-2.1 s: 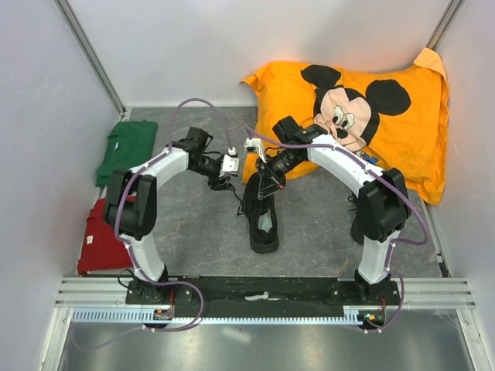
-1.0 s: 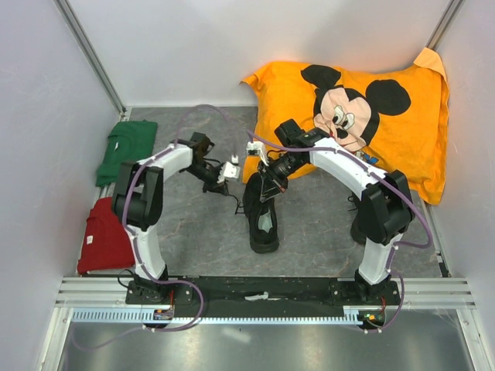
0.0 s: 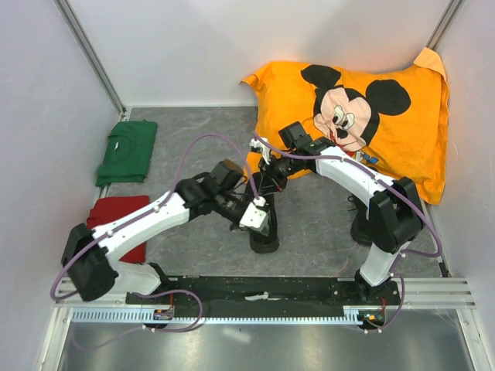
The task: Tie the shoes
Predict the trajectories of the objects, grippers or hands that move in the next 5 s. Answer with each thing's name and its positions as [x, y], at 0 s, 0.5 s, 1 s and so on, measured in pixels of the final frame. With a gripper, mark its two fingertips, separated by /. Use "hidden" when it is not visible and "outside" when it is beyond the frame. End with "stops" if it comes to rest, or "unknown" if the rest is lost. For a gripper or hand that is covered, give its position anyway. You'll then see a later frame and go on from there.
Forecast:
black shoelace: [261, 210] [261, 214] [257, 219] [271, 220] [271, 217] [271, 214] [270, 214] stops
robot's left gripper: [268, 235]/[268, 235] [268, 247]/[268, 247] [251, 260]/[251, 260] [296, 258]/[296, 258] [288, 221]/[285, 234] [247, 197]/[248, 201] [258, 197]/[259, 201] [261, 198]/[261, 201] [262, 197]/[262, 199] [260, 197]/[260, 197] [259, 196]/[259, 196]

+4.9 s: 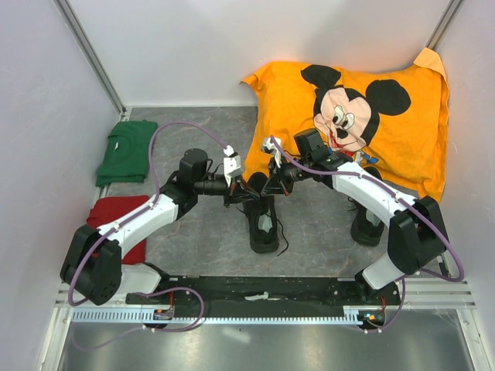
robot's left gripper: [259, 196]/[259, 196] [258, 196]/[260, 203] [260, 199]/[261, 203] [260, 197]/[262, 201] [261, 197]/[261, 197] [258, 192]/[258, 192] [257, 191]/[257, 191] [251, 190]/[251, 190] [243, 197]/[243, 197] [243, 201]/[243, 201] [237, 183]/[245, 204]
robot's right gripper: [262, 193]/[262, 193] [261, 191]/[261, 191] [261, 191]/[261, 191] [261, 191]/[261, 191] [260, 192]/[261, 191] [270, 204]/[273, 196] [269, 220]/[271, 211] [272, 214]/[272, 214] [276, 212]/[276, 212] [274, 206]/[274, 206] [271, 206]/[271, 206]

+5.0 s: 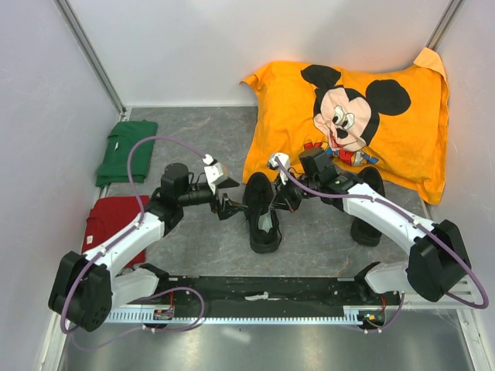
robot's left gripper: [240, 185]/[247, 206] [258, 196]/[264, 216] [258, 196]/[265, 212] [254, 192]/[264, 206] [257, 198]/[259, 200] [258, 202]/[258, 202] stops
robot's right gripper: [270, 206]/[270, 206] [265, 204]/[265, 204] [257, 199]/[257, 199] [252, 194]/[252, 194] [255, 195]/[255, 195] [261, 199]/[261, 199] [264, 202]/[264, 202] [264, 192]/[268, 189] [269, 200]/[272, 186] [264, 202]/[262, 188] [263, 208]/[260, 194]

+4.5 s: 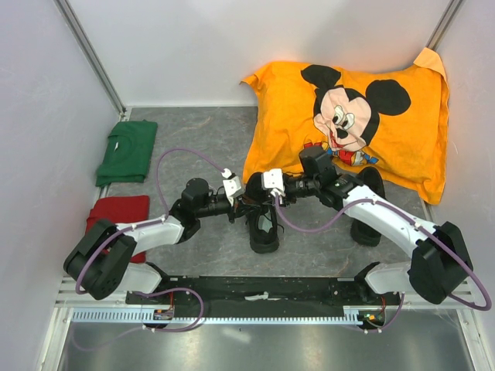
robot's right gripper: [263, 202]/[262, 188] [263, 208]/[260, 194] [261, 205]/[260, 198] [260, 200]/[260, 200] [261, 202]/[261, 202] [261, 202]/[261, 202] [260, 201]/[260, 201] [259, 199]/[259, 199] [259, 199]/[258, 194] [260, 186]/[261, 182] [258, 187]/[259, 184]

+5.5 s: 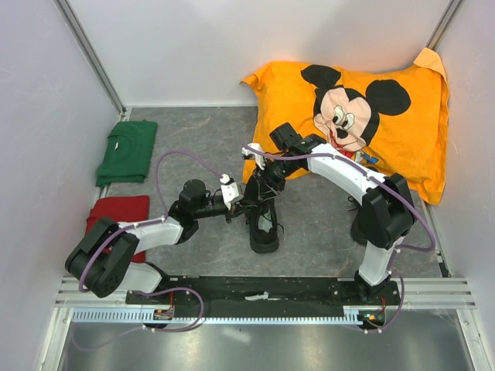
robot's left gripper: [257, 205]/[257, 205] [257, 206]/[257, 206] [257, 205]/[257, 205] [262, 196]/[262, 196] [259, 203]/[259, 203] [262, 198]/[262, 198] [265, 196]/[265, 196] [265, 198]/[265, 198] [265, 198]/[265, 198] [266, 198]/[266, 198] [259, 194]/[261, 205]
robot's right gripper: [260, 199]/[261, 196] [262, 199]/[262, 199] [263, 192]/[263, 192] [262, 193]/[262, 193] [263, 193]/[263, 193] [261, 193]/[261, 193] [266, 189]/[269, 183] [272, 192]/[273, 183] [268, 198]/[268, 188] [267, 197]/[267, 194] [268, 198]/[268, 198]

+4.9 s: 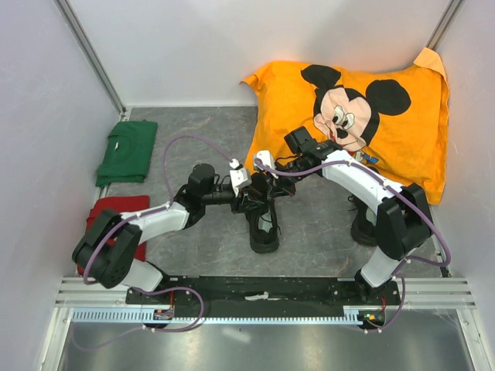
robot's left gripper: [262, 196]/[264, 203] [243, 186]/[247, 197] [250, 189]/[250, 201] [254, 191]/[253, 203] [257, 195]/[256, 203] [257, 198]/[257, 198] [251, 190]/[251, 190] [244, 191]/[244, 191] [242, 192]/[242, 192] [241, 195]/[241, 195] [240, 196]/[240, 196]
robot's right gripper: [268, 197]/[268, 197] [266, 198]/[266, 198] [263, 198]/[263, 198] [260, 200]/[260, 200] [260, 200]/[260, 200] [261, 199]/[261, 199] [278, 201]/[278, 201] [288, 204]/[288, 204] [295, 206]/[295, 206] stops

